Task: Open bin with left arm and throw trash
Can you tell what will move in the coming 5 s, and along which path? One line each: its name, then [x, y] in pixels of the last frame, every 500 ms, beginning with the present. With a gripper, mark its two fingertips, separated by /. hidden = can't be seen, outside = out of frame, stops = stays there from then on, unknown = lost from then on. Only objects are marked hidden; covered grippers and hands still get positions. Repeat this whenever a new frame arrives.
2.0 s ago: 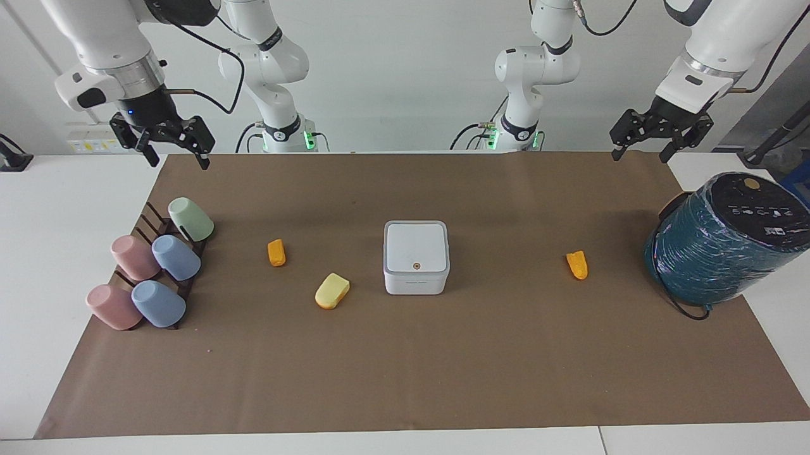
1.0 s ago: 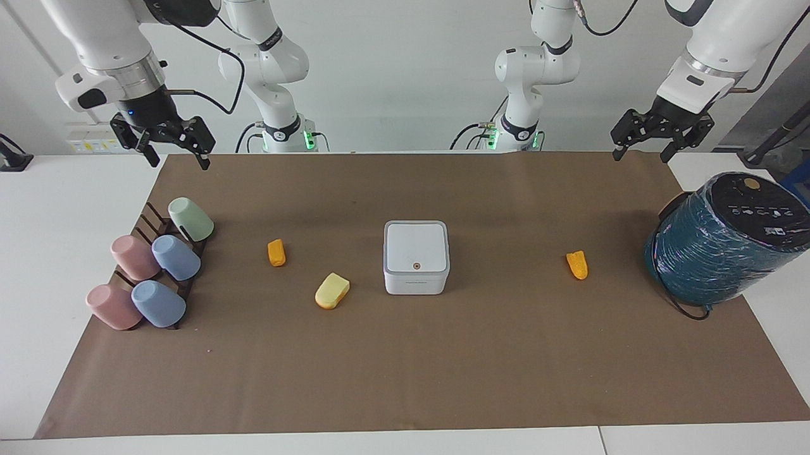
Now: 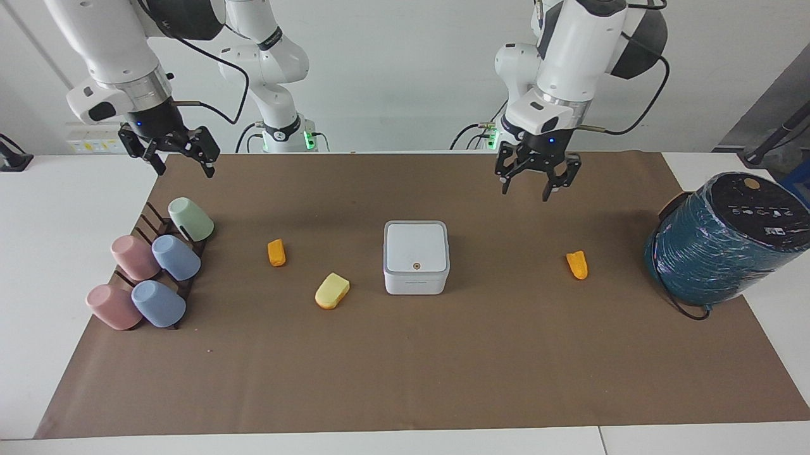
pale yellow sponge piece: [332, 291] [332, 291] [332, 291] [332, 291] [332, 291] [332, 291] [333, 292] [334, 288] [358, 270] [400, 251] [407, 253]
robot's left gripper: [506, 191]/[545, 198] [460, 231]/[468, 232] [436, 253]/[437, 253] [415, 265]/[416, 265] [416, 261]/[416, 262] [416, 261]/[417, 261] [447, 205]/[448, 205] [504, 205]/[506, 205] [545, 234]/[572, 234] [565, 249]/[601, 248] [571, 256]/[605, 254]
robot's right gripper: [164, 172]/[209, 175] [164, 172]/[210, 175] [188, 200]/[233, 201] [243, 260]/[285, 248] [289, 303]/[322, 280] [314, 302]/[342, 279] [317, 306]/[342, 283] [330, 290]/[337, 286] [346, 269]/[351, 268] [408, 243]/[413, 243] [408, 250]/[413, 250]

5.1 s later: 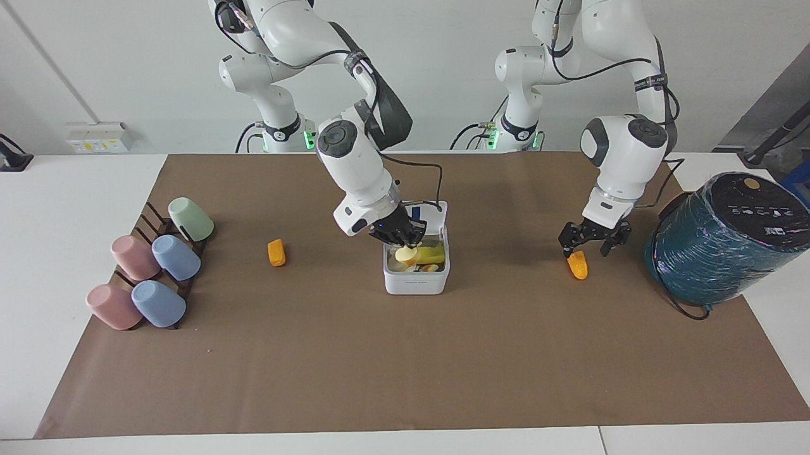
pale yellow sponge piece: [406, 254] [411, 257] [413, 260] [418, 262] [425, 260] [427, 254] [408, 246] stops
orange wedge piece: [577, 264] [578, 265] [578, 267] [583, 257] [591, 231] [585, 212] [556, 210] [494, 217] [435, 236] [430, 254] [430, 254]
robot's left gripper: [569, 257]/[603, 256] [566, 264]/[596, 262] [573, 265]/[585, 265] [577, 253]/[590, 253] [585, 226]/[600, 227] [579, 206]/[594, 207] [555, 202]/[570, 204] [484, 214]/[498, 215] [426, 227]/[440, 230] [419, 220]/[457, 227] [467, 205]/[505, 208]
robot's right gripper: [409, 250]/[413, 250] [414, 253]/[418, 253] [414, 257]/[421, 257] [416, 259]/[424, 259] [408, 257]/[435, 257] [405, 248]/[440, 246] [402, 242]/[437, 240] [316, 239]/[355, 240] [257, 245]/[295, 238] stops

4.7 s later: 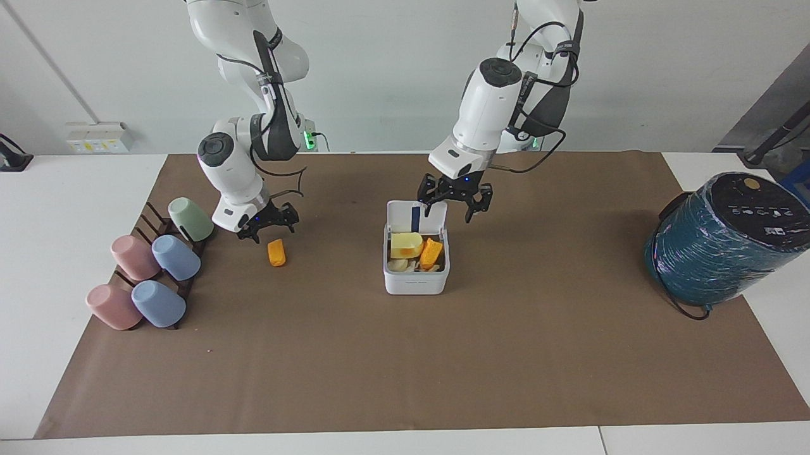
orange block piece: [276, 253] [276, 253] [276, 253] [277, 254] [292, 247] [351, 250] [403, 248] [411, 246] [412, 245] [411, 246] [412, 256]
robot's left gripper: [427, 216]/[464, 222] [493, 201]/[531, 203] [547, 184]/[589, 183] [573, 177]/[617, 177] [577, 178]/[621, 177] [602, 176]/[647, 177] stops
robot's right gripper: [260, 241]/[292, 232] [263, 245]/[292, 236] [263, 254]/[291, 245] [269, 254]/[287, 248] [282, 246]/[297, 243] [342, 247]/[358, 242] [396, 251]/[411, 245] [404, 245]/[418, 239] [405, 243]/[418, 237] [403, 248]/[416, 242] [399, 251]/[417, 243]

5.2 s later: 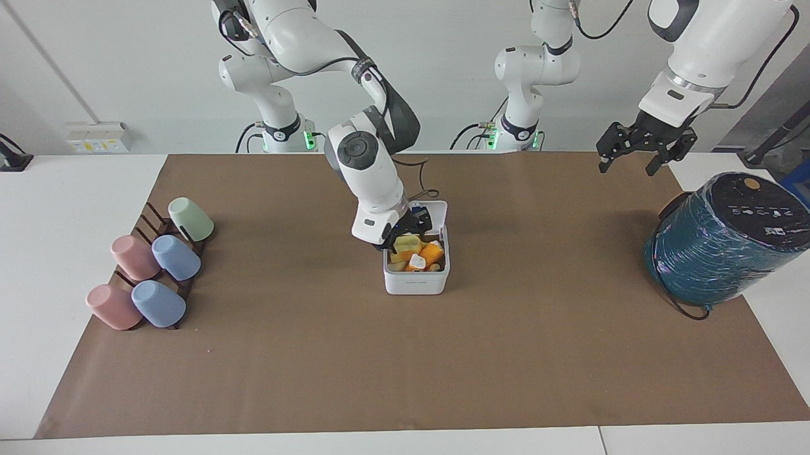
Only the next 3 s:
robot's right gripper: [397, 251]/[421, 241] [395, 246]/[427, 231] [355, 237]/[395, 224] [235, 226]/[280, 224] [159, 182]/[204, 188] [156, 164]/[200, 171] [158, 169]/[203, 174]

